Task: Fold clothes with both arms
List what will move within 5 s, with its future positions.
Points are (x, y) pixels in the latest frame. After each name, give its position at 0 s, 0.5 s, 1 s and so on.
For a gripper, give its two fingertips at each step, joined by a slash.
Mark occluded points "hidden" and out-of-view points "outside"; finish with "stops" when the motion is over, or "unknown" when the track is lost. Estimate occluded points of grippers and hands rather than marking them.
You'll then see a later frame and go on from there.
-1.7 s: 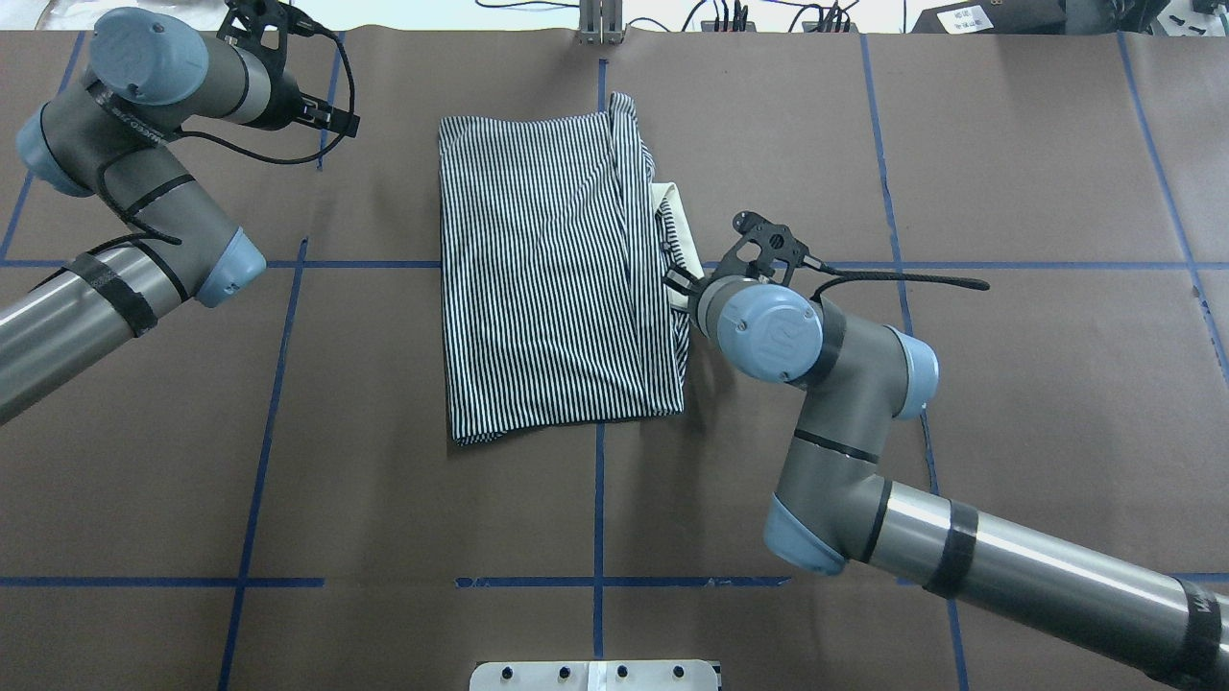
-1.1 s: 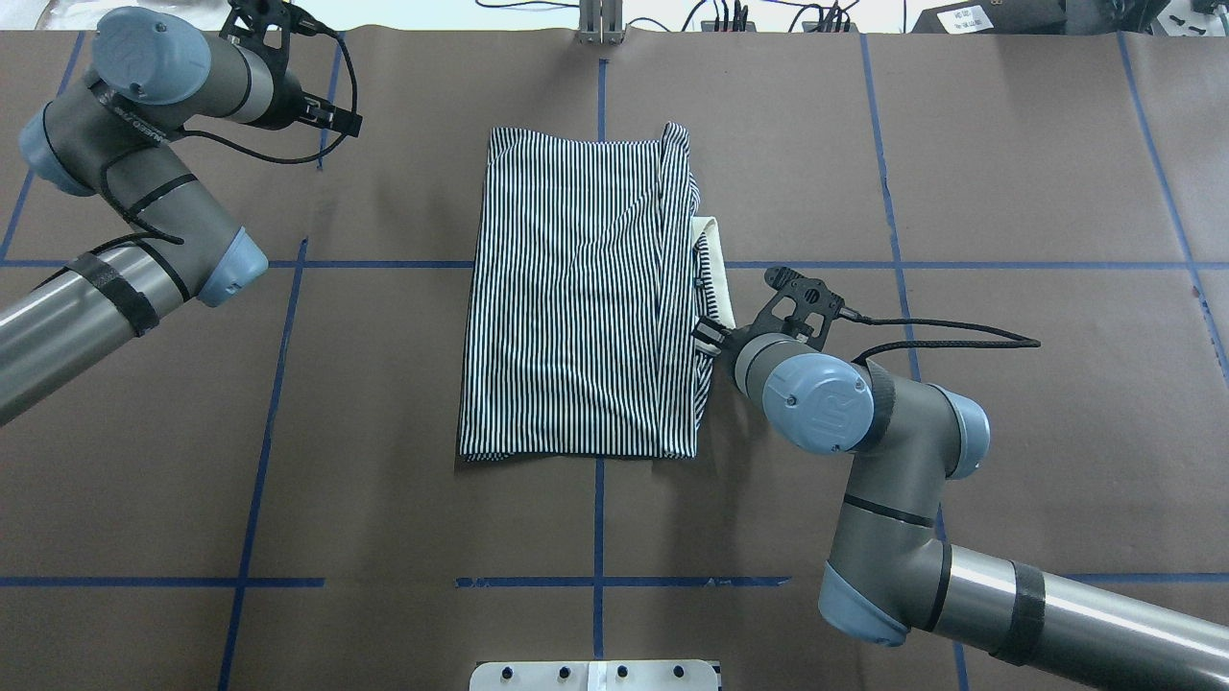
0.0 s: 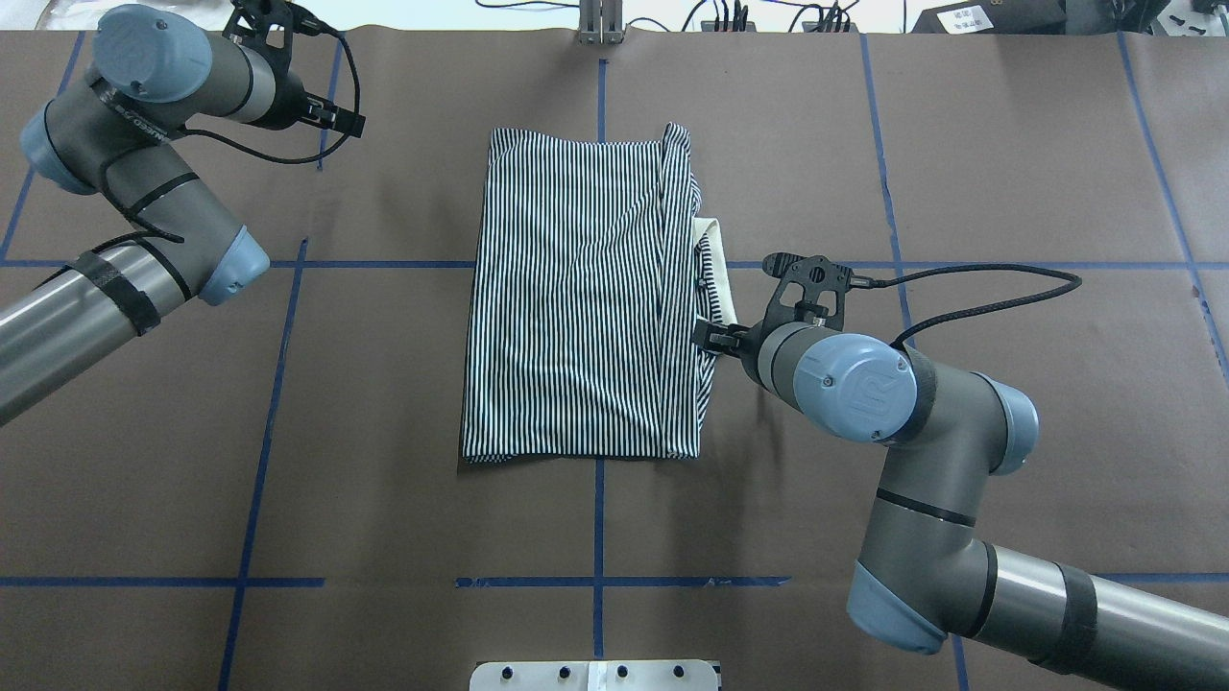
robot's right gripper: (713, 331)/(771, 343) (688, 377)/(763, 378) (673, 431)/(743, 408) (663, 448)/(728, 421) (665, 447)/(704, 430) (665, 452)/(700, 436) (661, 450)/(694, 432) (666, 449)/(693, 432) (677, 441)/(682, 438) (689, 432)/(690, 431) (742, 436)/(743, 435)

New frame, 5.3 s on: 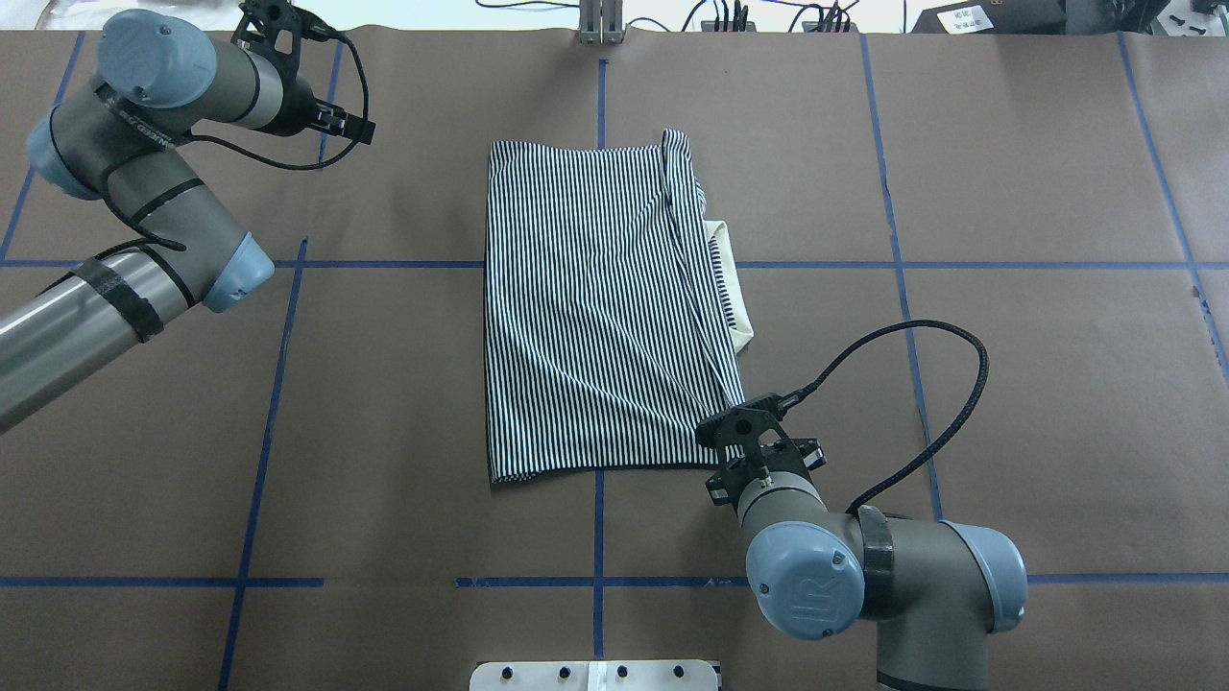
robot's left gripper: (310, 110)/(369, 133) (310, 112)/(370, 135) (312, 112)/(372, 135) (354, 145)/(414, 156) (411, 263)/(475, 261) (460, 398)/(529, 396) (470, 433)/(528, 431) (478, 438)/(525, 435) (489, 451)/(526, 446) stops
robot's right gripper: (754, 447)/(756, 446) (728, 460)/(774, 446) (720, 410)/(791, 388) (718, 345)/(793, 330) (714, 312)/(790, 313) stops

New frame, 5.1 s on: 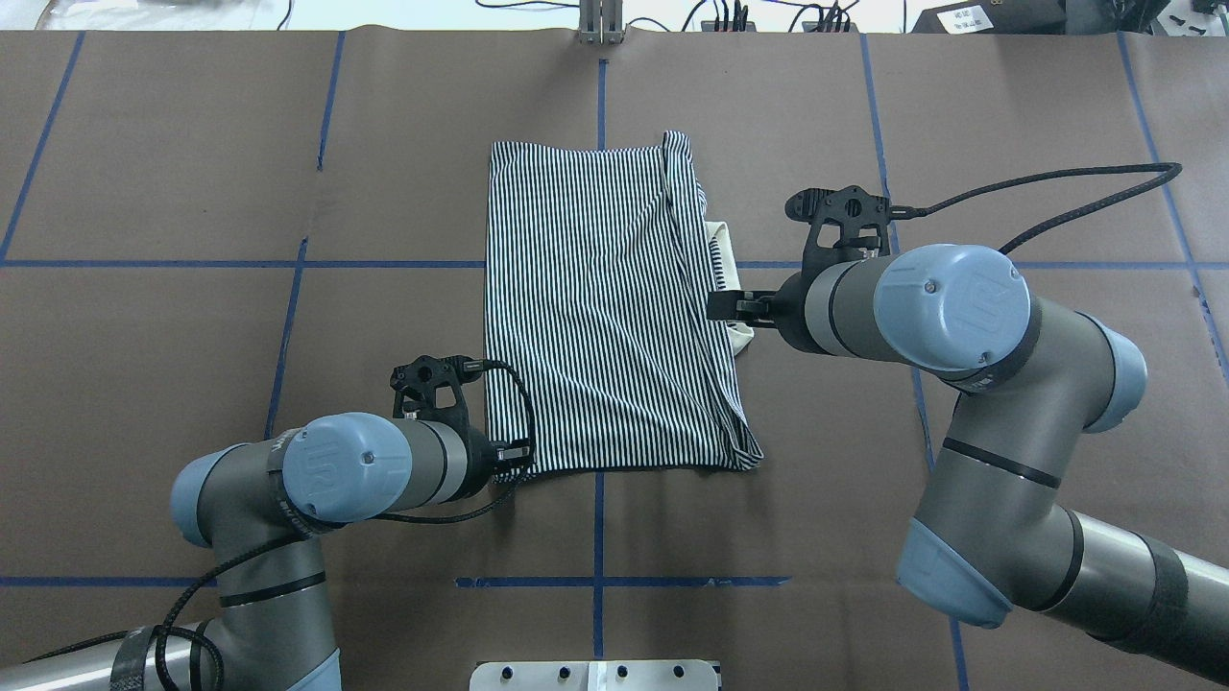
robot's right gripper: (722, 309)/(797, 315) (722, 308)/(797, 315) (721, 308)/(796, 315) (721, 307)/(796, 318) (677, 342)/(745, 370) (658, 382)/(707, 417) (675, 401)/(719, 437) (679, 409)/(724, 443) (674, 409)/(720, 441) stops

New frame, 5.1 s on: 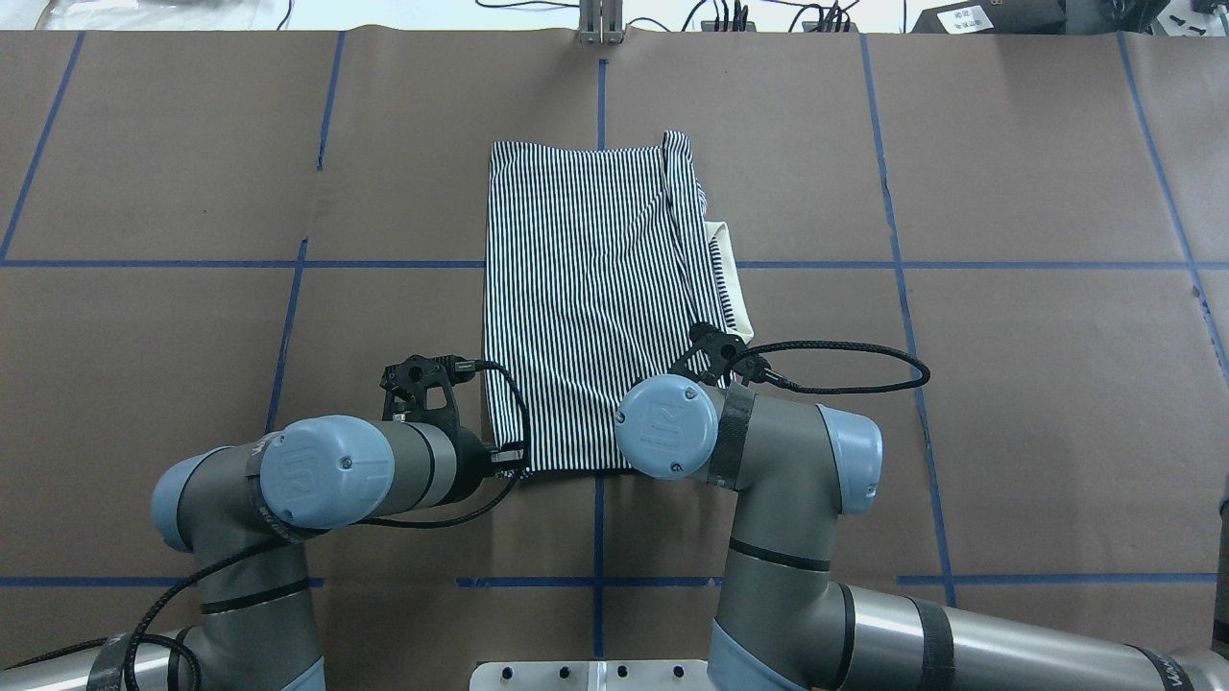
striped shirt: (607, 311) (607, 311) (607, 311) (607, 311) (608, 313) (609, 316) (590, 347) (582, 359) (582, 328) (584, 314) (584, 310)
robot's left gripper: (507, 458)/(508, 458) (508, 458)/(509, 458) (508, 458)/(509, 458) (508, 458)/(509, 458) (509, 458)/(510, 458) (514, 457)/(515, 456) (496, 472)/(497, 472) (474, 461)/(475, 461) (480, 355)/(481, 355) (475, 282)/(477, 281) (475, 260)/(476, 260)
robot's right gripper: (670, 409)/(714, 438) (671, 410)/(713, 438) (673, 413)/(714, 441) (674, 417)/(713, 442) (687, 428)/(695, 433) (676, 422)/(681, 425) (674, 417)/(679, 421) (676, 425)/(682, 428) (658, 349)/(663, 352) (642, 272)/(647, 275) (637, 259)/(642, 261)

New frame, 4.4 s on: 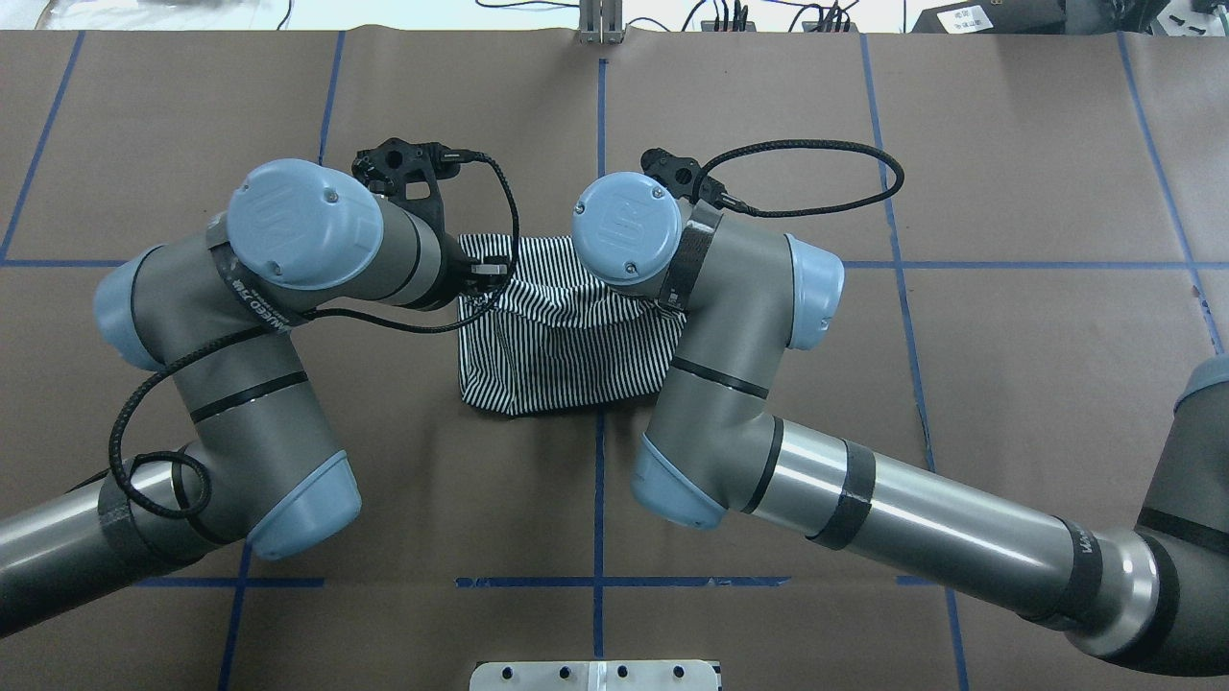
robot's left gripper: (476, 288)/(477, 288) (475, 261)/(476, 261) (476, 257)/(477, 257) (478, 258)/(479, 258) (472, 252)/(484, 252) (398, 211)/(464, 220) (383, 206)/(451, 216) stops
robot's right gripper: (642, 278)/(647, 281) (640, 260)/(645, 262) (630, 256)/(635, 259) (630, 257)/(635, 259) (621, 252)/(640, 261) (570, 239)/(635, 261) (569, 279)/(638, 283) (573, 303)/(641, 297) (571, 320)/(638, 312) (589, 304)/(655, 295) (617, 239)/(680, 229)

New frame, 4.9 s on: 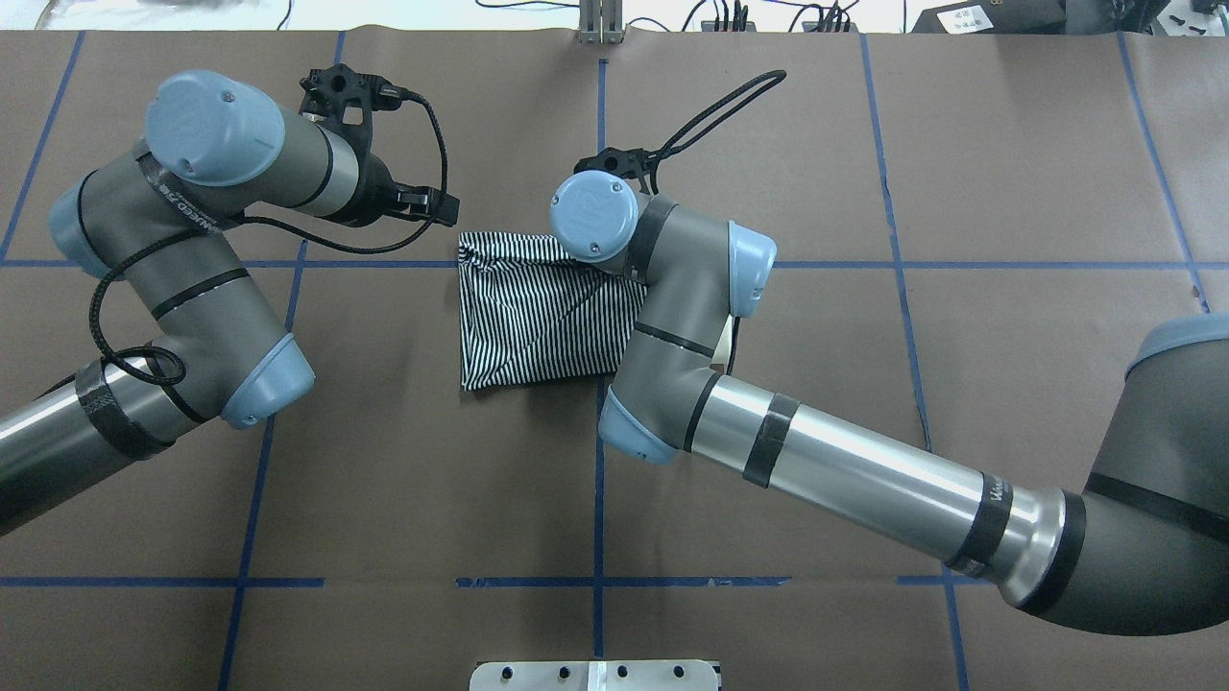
robot's left gripper: (382, 208)/(450, 217) (382, 209)/(450, 218) (407, 229)/(475, 233) (448, 261)/(514, 262) (457, 257)/(522, 259) (420, 220)/(484, 225) (374, 182)/(438, 192) (363, 160)/(427, 171) (253, 118)/(321, 142) outside/(65, 68) outside
robot's right gripper: (611, 263)/(675, 253) (615, 189)/(679, 181) (594, 150)/(662, 151) (597, 139)/(666, 142) (601, 141)/(670, 144) (604, 142)/(673, 145) (606, 144)/(675, 147) (636, 151)/(705, 154) (801, 145)/(872, 143) (1104, 139)/(1178, 118) outside

